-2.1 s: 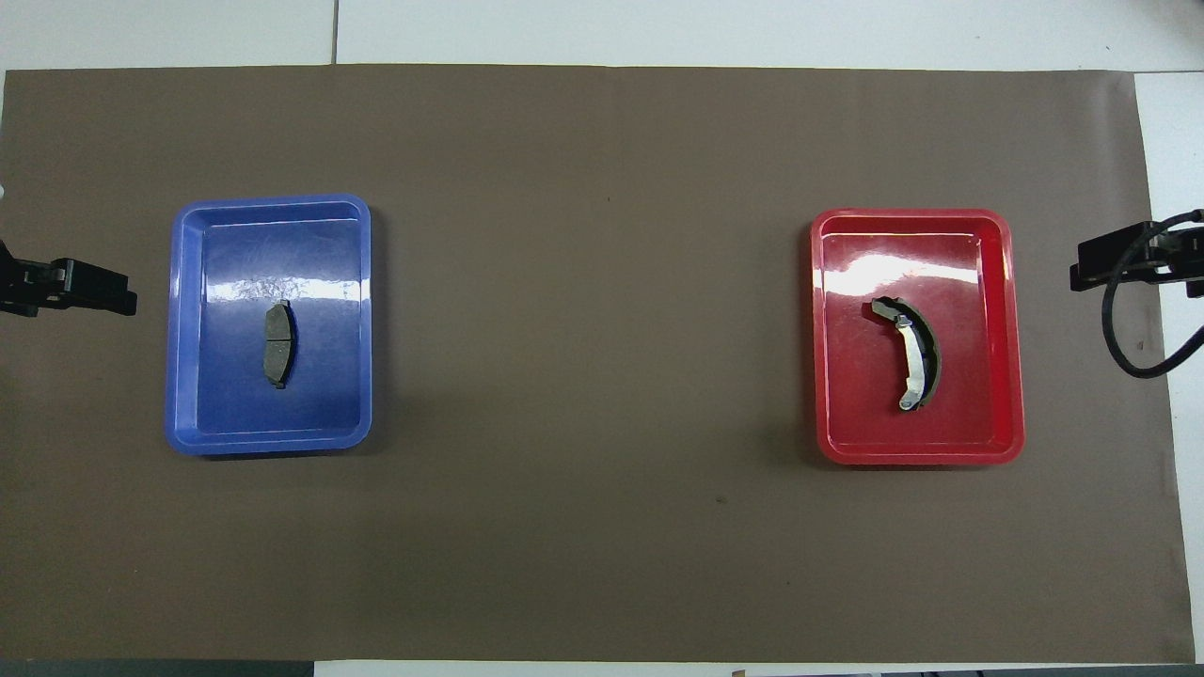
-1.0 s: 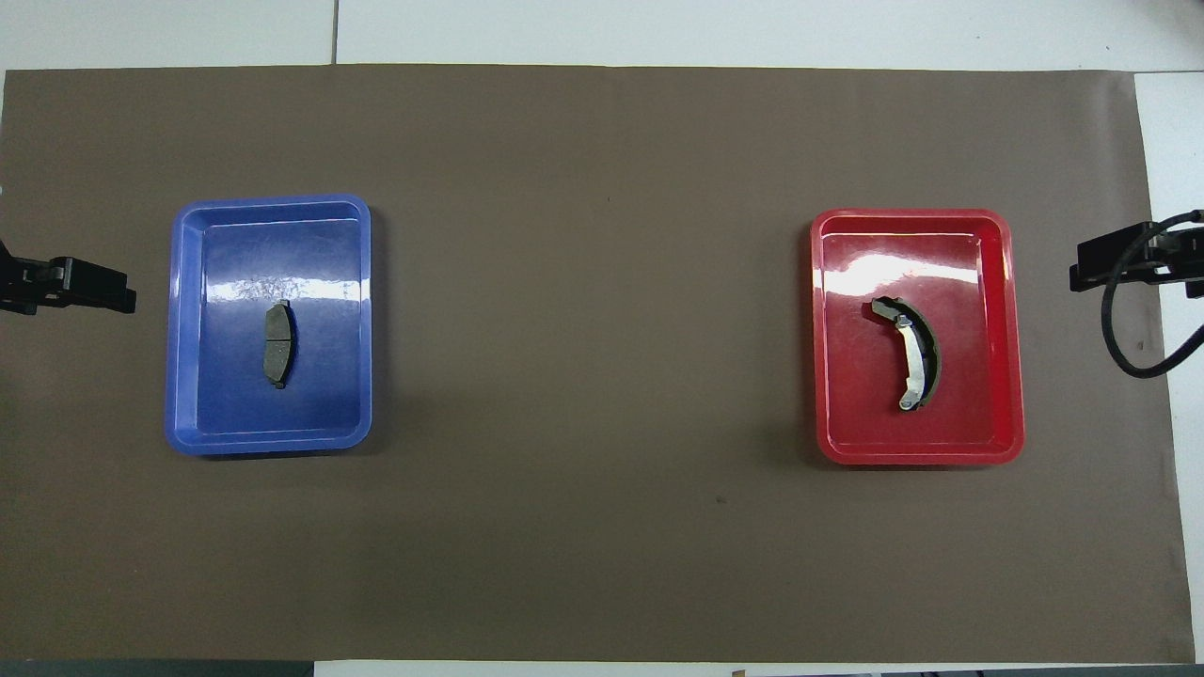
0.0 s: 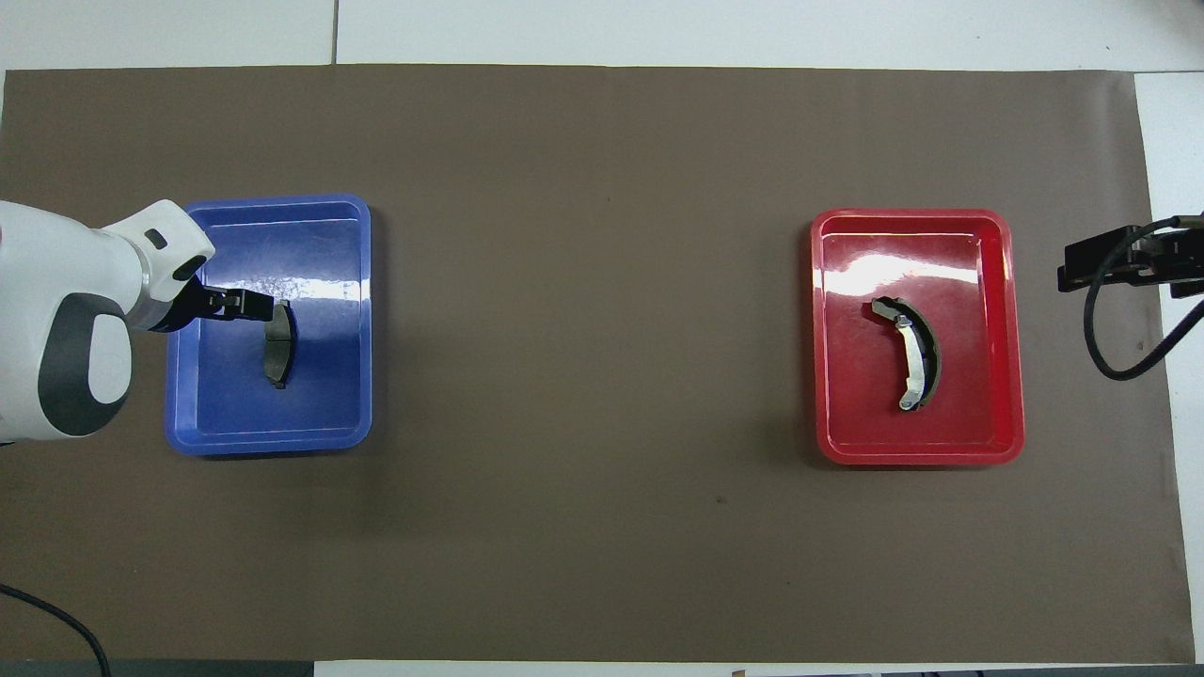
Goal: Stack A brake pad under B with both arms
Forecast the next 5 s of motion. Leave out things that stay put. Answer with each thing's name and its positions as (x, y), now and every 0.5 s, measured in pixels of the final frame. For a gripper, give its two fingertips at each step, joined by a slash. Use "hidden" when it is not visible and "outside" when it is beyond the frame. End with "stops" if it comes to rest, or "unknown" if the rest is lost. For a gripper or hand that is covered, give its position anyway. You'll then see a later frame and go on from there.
small dark brake pad: (278, 344) (278, 344) (275, 342) (262, 336) hidden hidden hidden hidden (600, 346) (600, 346) hidden
curved brake shoe: (909, 352) (909, 352) (909, 352) (909, 352) (919, 341) (937, 322) (955, 303) (902, 297) (831, 307) (720, 320) hidden
robot's left gripper: (262, 310)/(192, 308) (290, 340)/(226, 338) (288, 352)/(245, 350) (277, 345)/(249, 345) (325, 324)/(295, 324) (500, 348)/(471, 348) (610, 356)/(583, 355) (624, 353)/(578, 351) (573, 322)/(505, 318) (360, 297)/(280, 292) (206, 295)/(117, 293)
robot's right gripper: (1173, 285)/(1067, 279) (1015, 307)/(936, 304) (963, 337)/(895, 342) (953, 347)/(891, 353) (931, 344)/(902, 348) (944, 331)/(913, 333) (977, 304)/(944, 307) (938, 290)/(903, 293) (853, 307)/(818, 310) (743, 327)/(710, 327) (639, 325)/(608, 324)

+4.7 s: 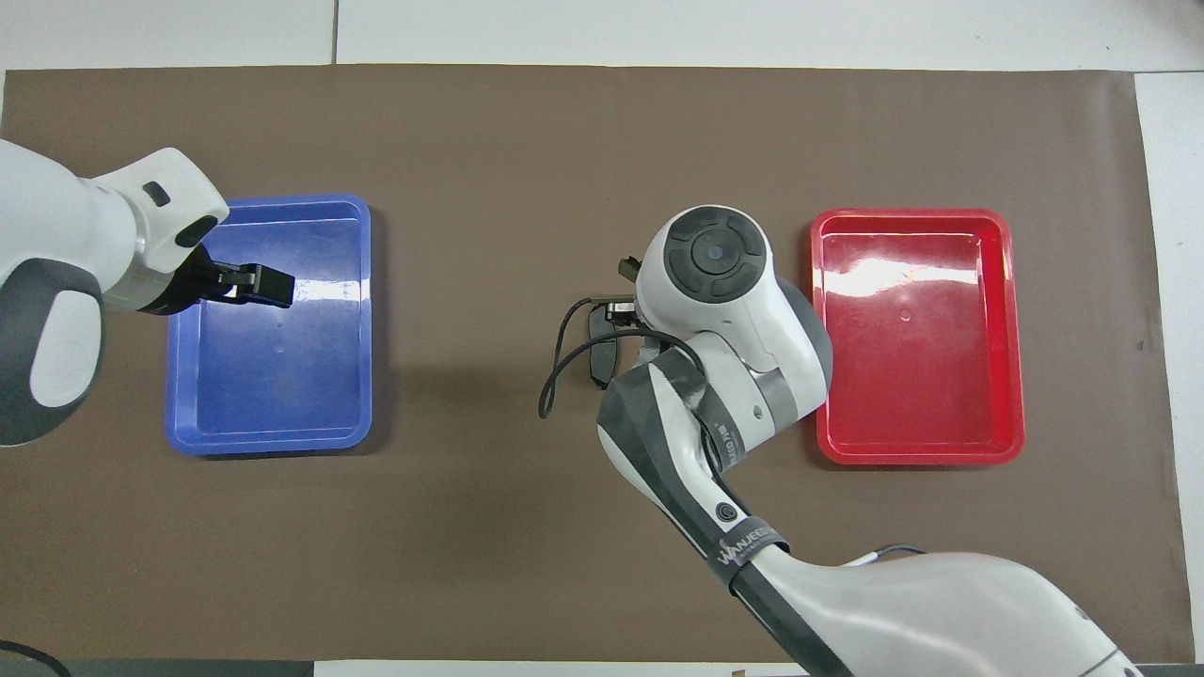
curved brake shoe: (657, 316) hidden hidden hidden hidden (602, 341) stops
robot's left gripper: (278, 295)/(195, 292) (150, 295)/(57, 293) (111, 299)/(10, 297) stops
robot's right gripper: (676, 321)/(644, 320) (635, 333)/(606, 333) (635, 337)/(606, 336) (627, 340)/(597, 340) (628, 341)/(598, 341) (628, 341)/(598, 341) (653, 344)/(588, 343) (802, 277)/(725, 262) (1026, 291)/(937, 280) (1167, 311)/(1065, 302) (1187, 285)/(1075, 280)

